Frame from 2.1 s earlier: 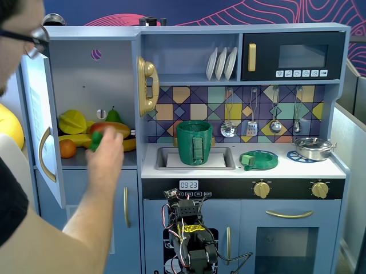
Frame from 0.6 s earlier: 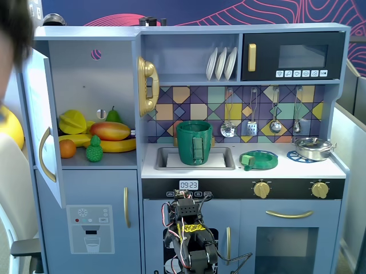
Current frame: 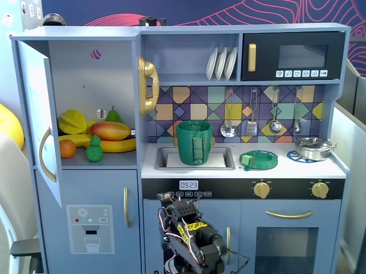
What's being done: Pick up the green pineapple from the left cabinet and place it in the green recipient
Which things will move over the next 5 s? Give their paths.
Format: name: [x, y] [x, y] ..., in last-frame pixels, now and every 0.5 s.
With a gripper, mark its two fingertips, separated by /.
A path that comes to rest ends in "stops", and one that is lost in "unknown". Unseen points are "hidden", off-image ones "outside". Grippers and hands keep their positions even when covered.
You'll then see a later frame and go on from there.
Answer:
green toy pineapple: [94, 149] [94, 149] [94, 149] [94, 149] [94, 149] [94, 149] [94, 149] [93, 149] [88, 148] [91, 147] [111, 136]
gripper: [172, 245]/[172, 245] [138, 203]/[138, 203] [129, 172]/[128, 173] [124, 159]/[110, 165] [119, 147]/[103, 152] [113, 147]/[95, 152] [109, 144]/[91, 148] [101, 143]/[82, 148] [95, 143]/[77, 148] [91, 139]/[86, 141] [99, 123]/[94, 126]

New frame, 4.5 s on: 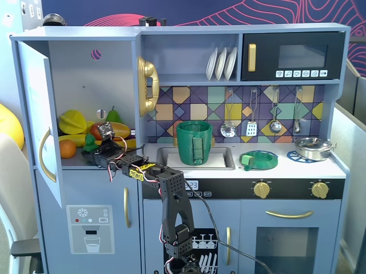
green toy pineapple: [91, 147] [111, 136] [135, 124] [166, 118] hidden hidden hidden hidden hidden hidden hidden
gripper: [91, 139]/[86, 141] [99, 123]/[94, 126] [135, 117]/[131, 119] [176, 107]/[171, 108] [198, 104]/[193, 105] [206, 103]/[201, 103] [206, 102]/[188, 103] [192, 113]/[175, 114] [184, 182]/[167, 184] [187, 228]/[171, 228] [188, 249]/[175, 250]

